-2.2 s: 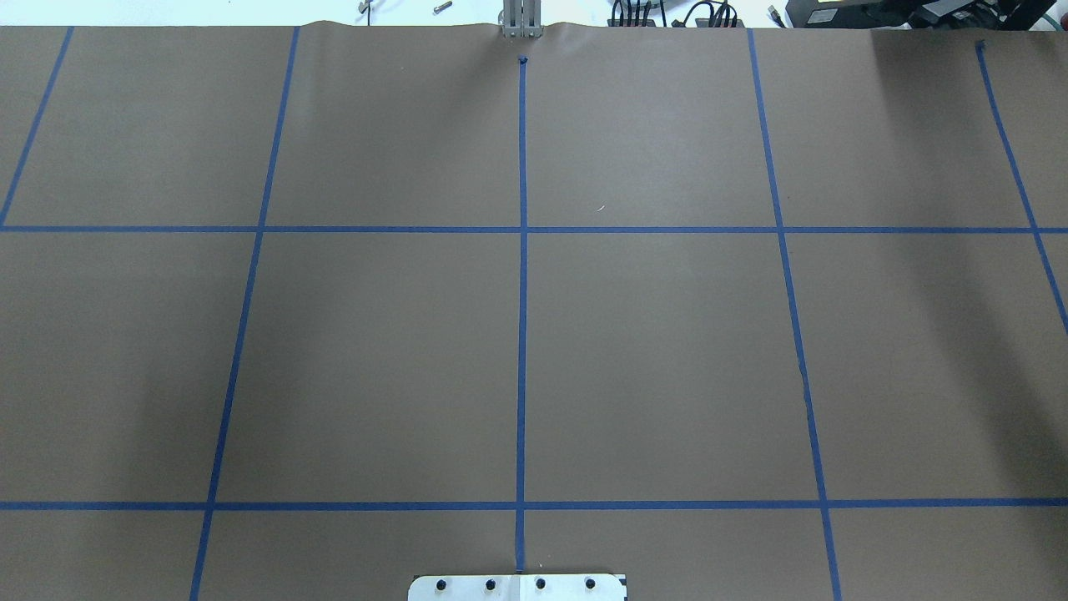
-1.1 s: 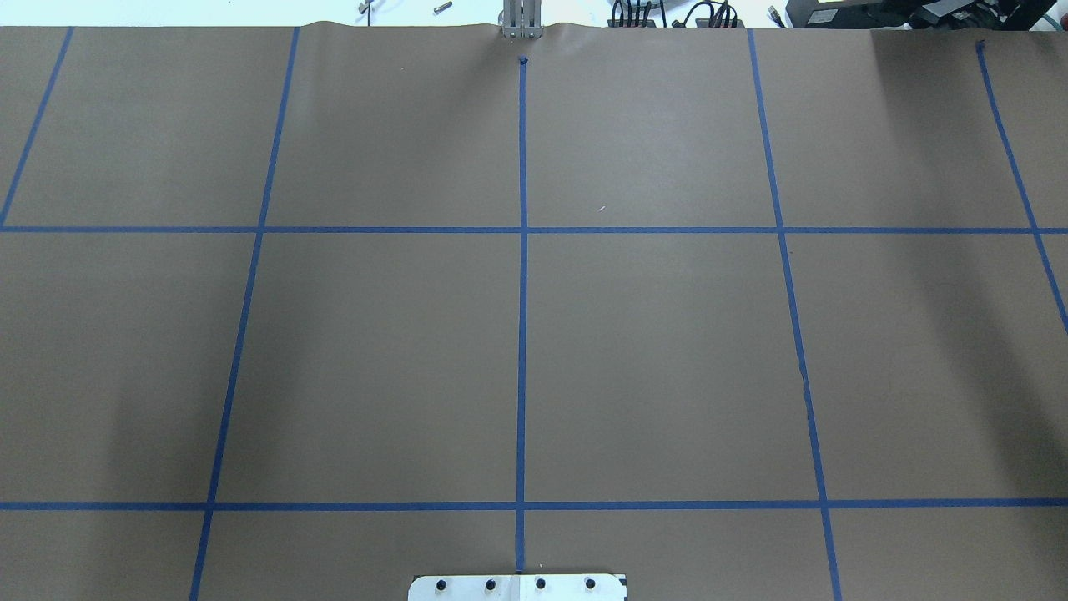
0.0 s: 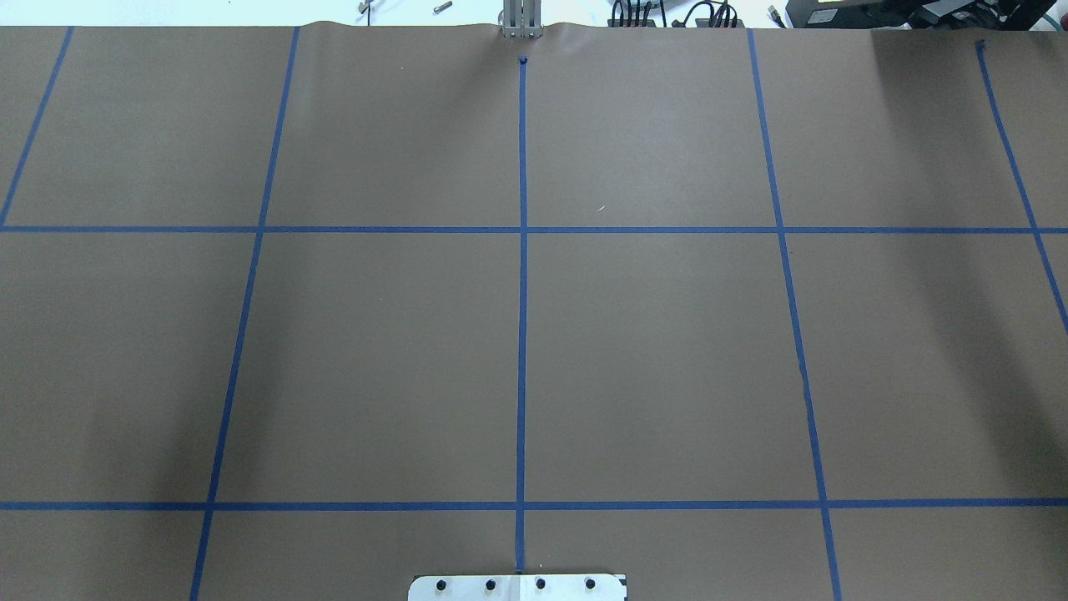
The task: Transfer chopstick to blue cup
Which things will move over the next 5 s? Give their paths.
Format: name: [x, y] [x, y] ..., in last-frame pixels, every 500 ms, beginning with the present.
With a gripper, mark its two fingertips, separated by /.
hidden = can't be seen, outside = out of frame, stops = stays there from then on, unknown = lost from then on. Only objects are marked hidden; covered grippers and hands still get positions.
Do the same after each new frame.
robot's left gripper: outside outside outside outside outside outside outside outside outside outside [141, 141]/[144, 140]

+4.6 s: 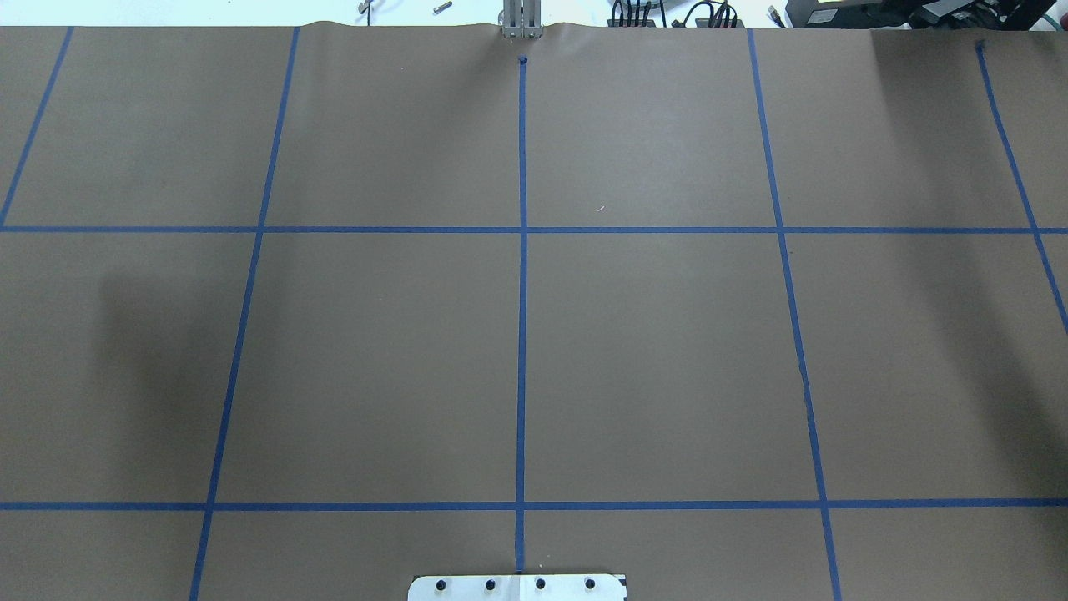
blue cup: hidden hidden [504, 235] [514, 244] [523, 253] [520, 259] stops
robot's left gripper: outside [178, 145]/[181, 145] [430, 211]/[432, 211] [485, 242]/[488, 241] [491, 252]/[494, 251] [487, 254]/[498, 251] [448, 233]/[510, 218] [351, 212]/[418, 193] [321, 202]/[389, 184] stops

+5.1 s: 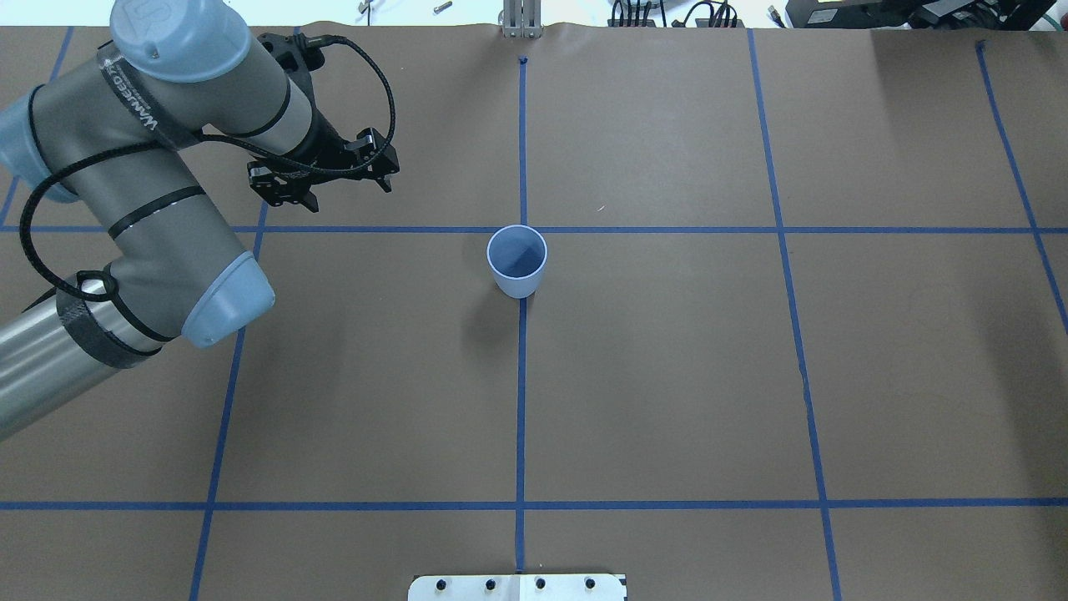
pink chopstick: hidden hidden hidden hidden hidden hidden hidden [955, 58] [875, 74] [713, 133] [579, 203]
robot's left gripper: [318, 203]/[384, 186] [319, 204]/[385, 186] [323, 202]/[388, 184] [325, 200]/[390, 182] [326, 201]/[391, 183] [327, 201]/[391, 184] [328, 201]/[392, 184] [327, 196]/[390, 179] [306, 198]/[369, 182] [295, 205]/[356, 190] [294, 207]/[355, 192]
robot's right gripper: outside outside outside outside outside outside outside outside [861, 79]/[869, 84] [673, 141]/[682, 147] [571, 198]/[579, 203]

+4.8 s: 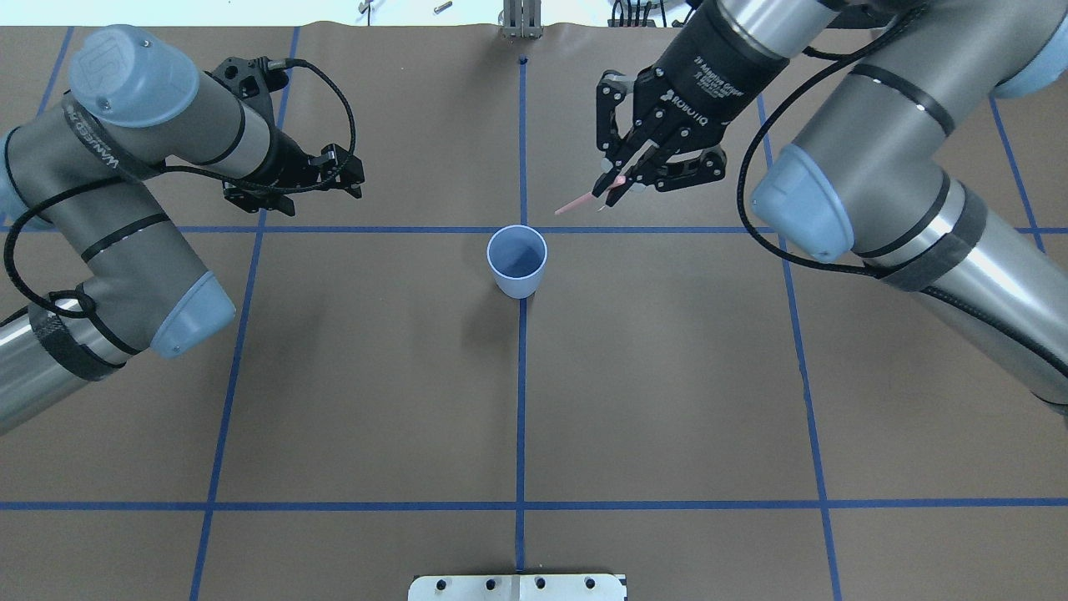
pink chopstick: [591, 195] [557, 217] [534, 237] [529, 256] [530, 269] stops
robot's left gripper: [294, 206]/[355, 191] [295, 209]/[356, 194] [295, 210]/[355, 195] [295, 211]/[355, 196] [294, 211]/[355, 196] [292, 208]/[353, 193] [271, 194]/[332, 180] [123, 165]/[187, 163] outside/[51, 173] outside outside
robot's right gripper: [599, 186]/[607, 192] [544, 205]/[552, 211] [535, 236]/[543, 240] [526, 233]/[534, 238] [502, 214]/[543, 239] [575, 151]/[640, 200] [767, 105]/[827, 152] [903, 139]/[966, 162] [1010, 178]/outside [1022, 182]/outside [1024, 179]/outside

